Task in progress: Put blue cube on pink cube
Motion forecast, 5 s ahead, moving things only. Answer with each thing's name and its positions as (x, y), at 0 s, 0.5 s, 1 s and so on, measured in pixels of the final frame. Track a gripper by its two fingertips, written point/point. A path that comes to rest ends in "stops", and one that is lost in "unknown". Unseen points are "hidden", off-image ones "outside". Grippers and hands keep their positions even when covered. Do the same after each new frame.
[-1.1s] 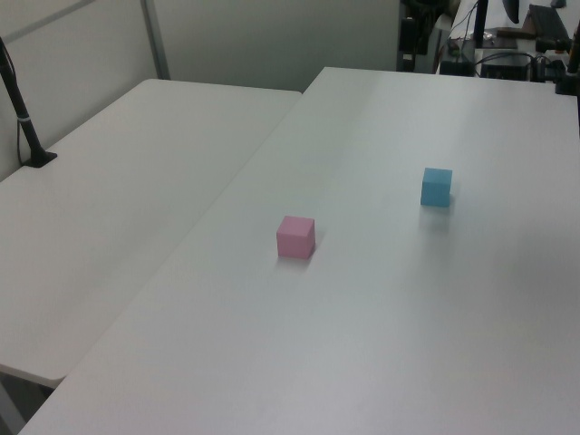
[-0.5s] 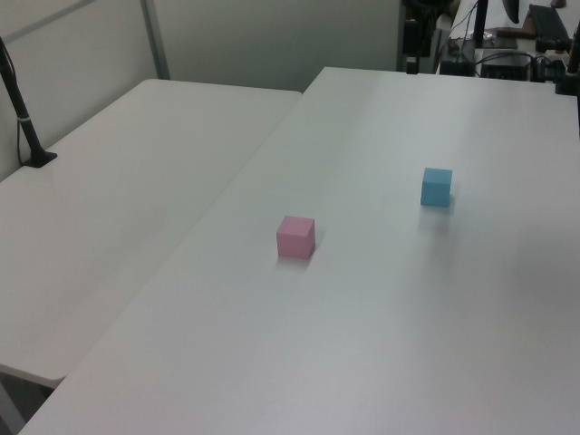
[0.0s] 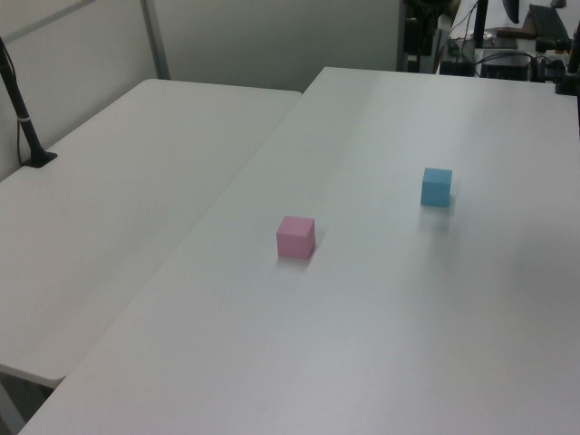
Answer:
blue cube: (437, 187) (437, 187) (437, 187) (437, 187) (437, 187) (437, 187) (437, 187) (437, 187) (437, 187) (437, 185) (441, 128)
gripper: (426, 57)/(414, 73) (427, 54)/(414, 70) (429, 45)/(418, 60) (434, 46)/(422, 62) (433, 47)/(422, 62) (431, 64)/(423, 81) (430, 118)/(427, 139) (441, 154)/(440, 177) (443, 166)/(441, 191) (436, 183)/(436, 201) (439, 119)/(437, 133)

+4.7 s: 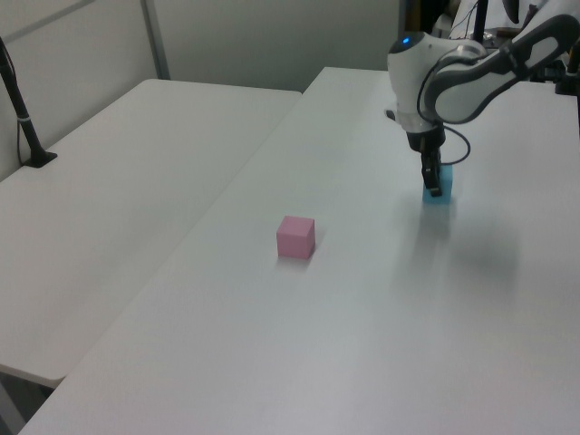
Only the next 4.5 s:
blue cube: (438, 184) (443, 99) (412, 99) (359, 125) (325, 153) (312, 183) (303, 206) (298, 213) stops
gripper: (438, 181)/(437, 196) (444, 94)/(442, 107) (415, 98)/(412, 111) (351, 130)/(344, 145) (326, 149)/(316, 163) (317, 177)/(306, 192) (311, 205)/(300, 221) (310, 203)/(291, 228) (329, 152)/(309, 176) (415, 65)/(401, 81)

